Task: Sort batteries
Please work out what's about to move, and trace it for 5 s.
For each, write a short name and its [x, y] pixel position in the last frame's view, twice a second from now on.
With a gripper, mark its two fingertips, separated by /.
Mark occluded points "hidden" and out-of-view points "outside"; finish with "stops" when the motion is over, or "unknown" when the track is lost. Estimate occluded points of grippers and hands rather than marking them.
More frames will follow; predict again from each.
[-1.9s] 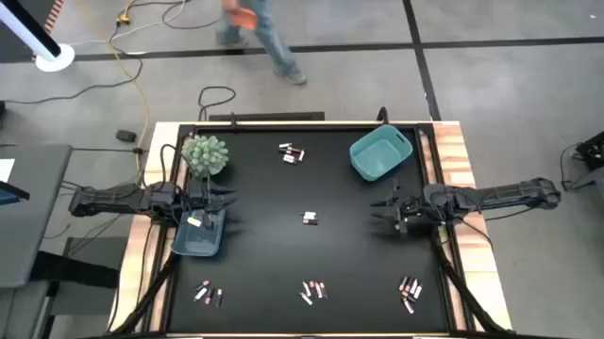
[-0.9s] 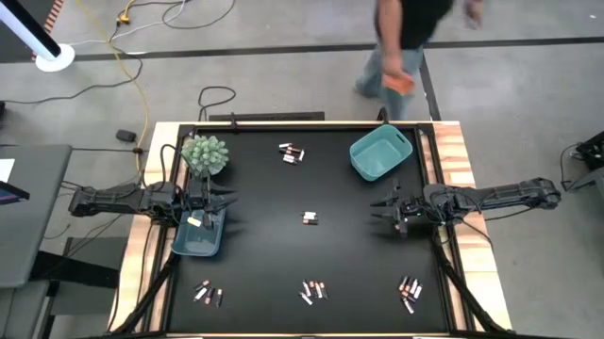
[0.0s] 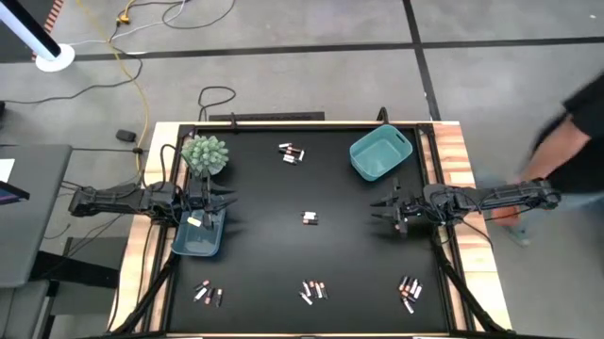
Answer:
robot's left gripper: [236, 193]/[237, 200] [236, 193]/[237, 200] [236, 193]/[237, 200] [236, 193]/[237, 200] [236, 191]/[236, 197] [229, 177]/[228, 181] [208, 151]/[208, 152] [220, 160]/[220, 160] [226, 169]/[224, 178] [226, 193]/[221, 199] [223, 203]/[218, 208]

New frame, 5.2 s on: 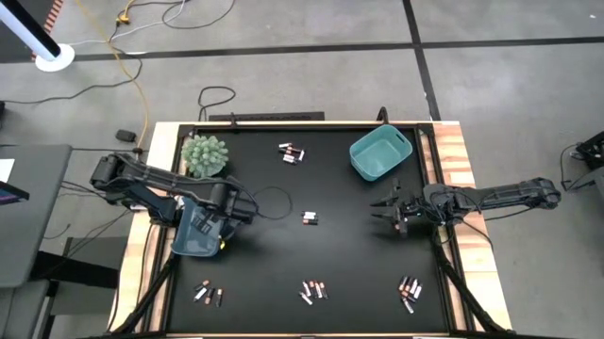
blue plastic bin: [199, 224] [199, 224] [198, 225] [203, 231] [208, 237] [214, 236] [224, 224] [233, 212] [237, 206] [234, 208] [230, 210]
robot's left gripper: [221, 203]/[216, 209] [227, 206]/[221, 211] [225, 215]/[217, 217] [221, 219]/[214, 221] [223, 224]/[223, 224] [232, 212]/[232, 212] [228, 205]/[228, 205] [227, 210]/[227, 210] [214, 219]/[215, 219] [210, 221]/[212, 221] [208, 218]/[215, 219]

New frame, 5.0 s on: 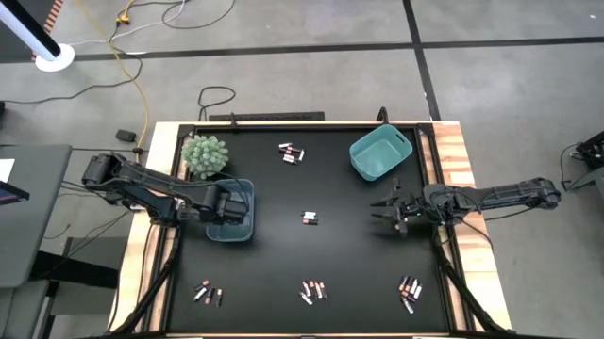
robot's left gripper: [208, 218]/[215, 219] [207, 215]/[214, 217] [210, 197]/[218, 200] [223, 181]/[228, 186] [225, 185]/[229, 190] [225, 184]/[229, 191] [228, 176]/[231, 184] [211, 172]/[213, 180] [209, 173]/[211, 180] [207, 167]/[210, 174] [207, 167]/[210, 174]
robot's right gripper: [372, 215]/[371, 205] [372, 215]/[371, 205] [372, 215]/[371, 205] [372, 215]/[371, 205] [371, 211]/[370, 202] [381, 166]/[383, 156] [355, 141]/[361, 134] [361, 137]/[369, 131] [367, 134]/[371, 126] [369, 136]/[366, 129] [371, 139]/[370, 137]

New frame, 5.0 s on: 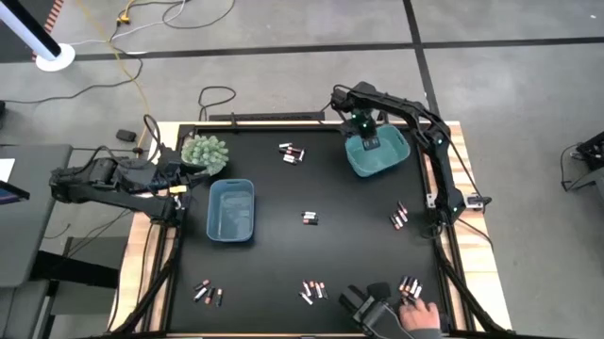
teal plastic bin: [377, 151] [372, 155] [366, 159] [359, 165] [359, 172] [359, 178] [359, 180] [358, 182] [357, 180] [370, 163] [375, 160]
robot's right gripper: [371, 139]/[370, 137] [374, 151]/[374, 151] [385, 162]/[385, 162] [374, 170]/[375, 170] [375, 176]/[375, 176] [374, 182]/[374, 182] [373, 185]/[373, 185] [372, 186]/[374, 186] [372, 183]/[374, 183] [386, 165]/[387, 165] [396, 161]/[397, 161]

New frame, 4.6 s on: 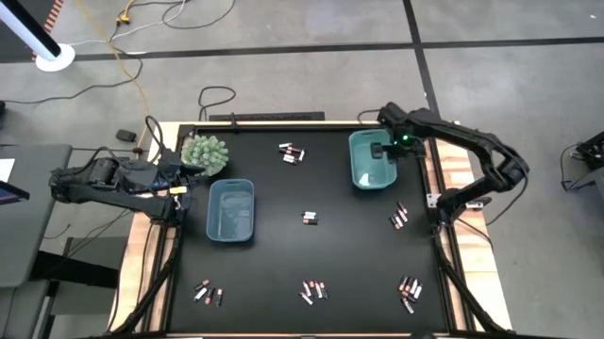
robot's left gripper: [207, 169]/[210, 175] [207, 169]/[210, 175] [207, 169]/[210, 175] [207, 169]/[210, 175] [207, 169]/[210, 175] [207, 169]/[210, 175] [206, 166]/[209, 173] [205, 166]/[210, 173] [212, 177]/[217, 179] [206, 196]/[214, 197] [207, 201]/[216, 202]
robot's right gripper: [390, 161]/[391, 161] [395, 162]/[396, 162] [396, 163]/[397, 163] [396, 162]/[400, 162] [397, 163]/[400, 163] [396, 161]/[400, 161] [405, 155]/[409, 155] [419, 169]/[423, 169] [419, 172]/[423, 172] stops

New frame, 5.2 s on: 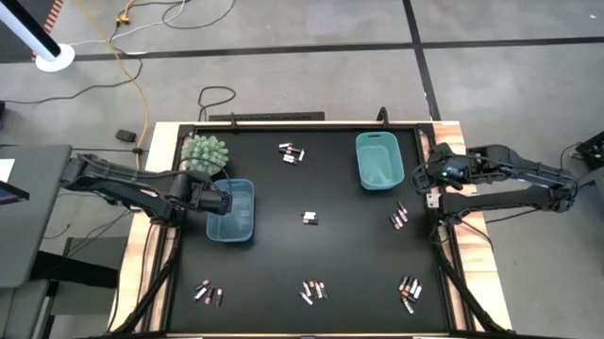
blue plastic bin: [230, 210] [230, 210] [230, 210] [235, 205] [256, 182] [288, 160] [326, 154] [330, 156] stops
robot's left gripper: [208, 203]/[216, 204] [207, 205]/[216, 205] [210, 207]/[218, 207] [217, 212]/[218, 212] [232, 195]/[233, 195] [273, 159]/[273, 159] [311, 155]/[311, 155] [319, 161]/[319, 161] stops

